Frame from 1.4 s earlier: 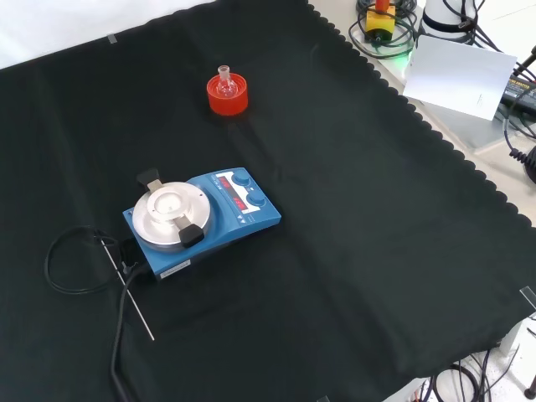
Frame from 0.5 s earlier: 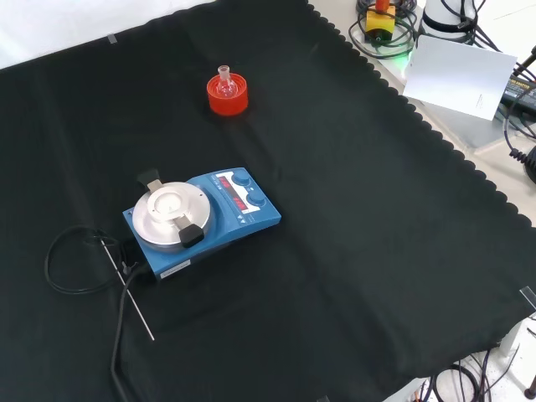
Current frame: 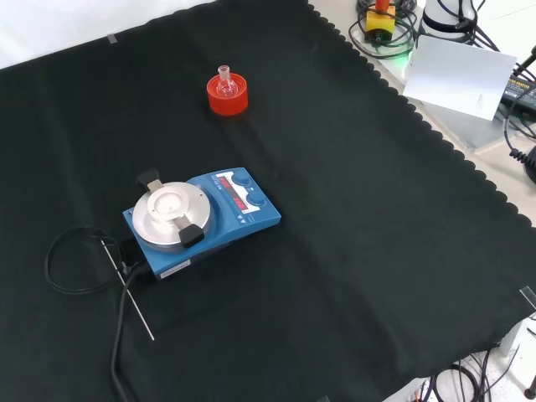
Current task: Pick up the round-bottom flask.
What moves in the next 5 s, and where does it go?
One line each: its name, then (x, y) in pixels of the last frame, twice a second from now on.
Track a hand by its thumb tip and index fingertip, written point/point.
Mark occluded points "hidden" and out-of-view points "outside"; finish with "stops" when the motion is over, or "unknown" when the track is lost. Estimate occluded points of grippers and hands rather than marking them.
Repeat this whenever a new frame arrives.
five-fingered robot hand: outside outside outside (249, 24)/(212, 18) (245, 49)/(209, 41) (245, 61)/(208, 53) (244, 68)/(208, 60) (242, 72)/(208, 64) (240, 68)/(207, 61) (237, 64)/(206, 56) (238, 64)/(206, 57)

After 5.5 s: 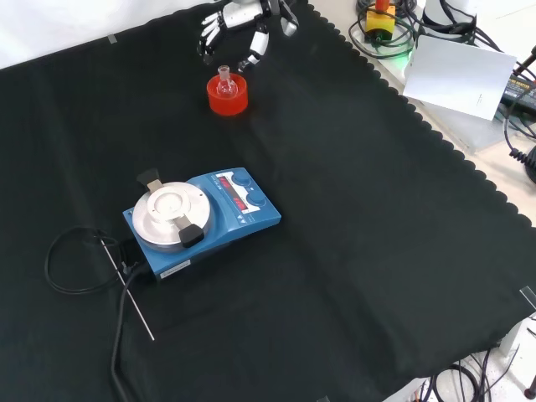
five-fingered robot hand: (240, 70)/(208, 62) (240, 74)/(207, 66) (238, 73)/(209, 67) (236, 72)/(211, 67) (234, 71)/(214, 68) (234, 73)/(213, 68) (233, 74)/(212, 68) (232, 76)/(211, 69) (235, 80)/(205, 72) stops

